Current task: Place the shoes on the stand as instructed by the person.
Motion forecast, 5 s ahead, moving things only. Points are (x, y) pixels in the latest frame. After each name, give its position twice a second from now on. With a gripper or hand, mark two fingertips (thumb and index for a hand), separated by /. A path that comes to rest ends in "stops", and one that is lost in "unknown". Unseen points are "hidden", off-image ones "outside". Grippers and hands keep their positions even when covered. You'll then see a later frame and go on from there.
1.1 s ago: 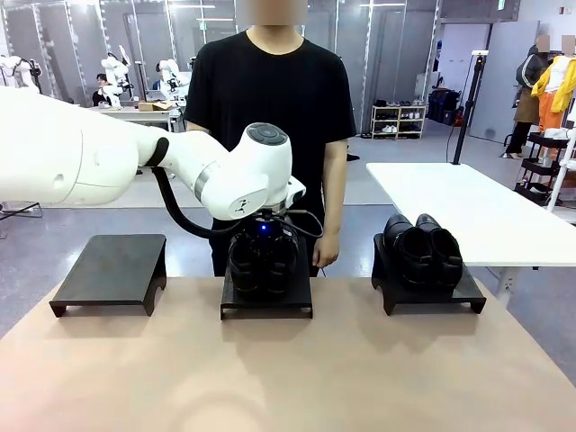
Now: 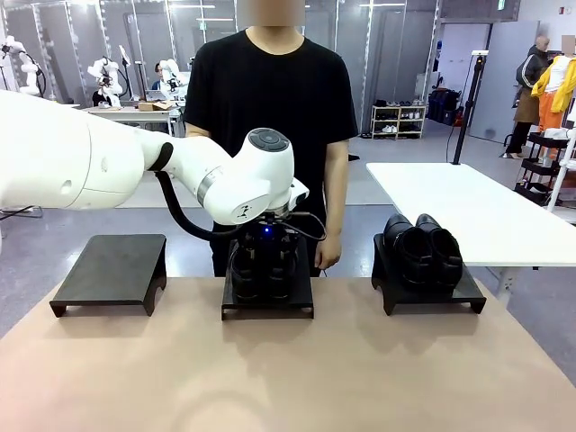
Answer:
human hand on the left: (224, 259)/(220, 266) (219, 260)/(215, 267) (213, 261)/(210, 269) (208, 260)/(204, 267) (203, 259)/(199, 266) (205, 259)/(201, 266) (213, 260)/(208, 267) (219, 260)/(215, 268) (231, 257)/(227, 265) (242, 254)/(239, 262) (234, 257)/(230, 264)
human hand on the right: (317, 264)/(322, 269) (315, 265)/(321, 271) (313, 265)/(319, 271) (310, 263)/(315, 269) (307, 262)/(312, 267) (307, 260)/(311, 266) (309, 259)/(313, 264) (315, 258)/(320, 263) (327, 256)/(332, 261) (339, 254)/(344, 260) (328, 257)/(333, 262)
robot's left gripper: (282, 256)/(253, 254) (284, 254)/(249, 251) (285, 256)/(249, 252) (285, 255)/(249, 252) (285, 255)/(249, 252) (276, 224)/(238, 222) (192, 227)/(155, 235) (94, 229)/(76, 255) outside outside outside

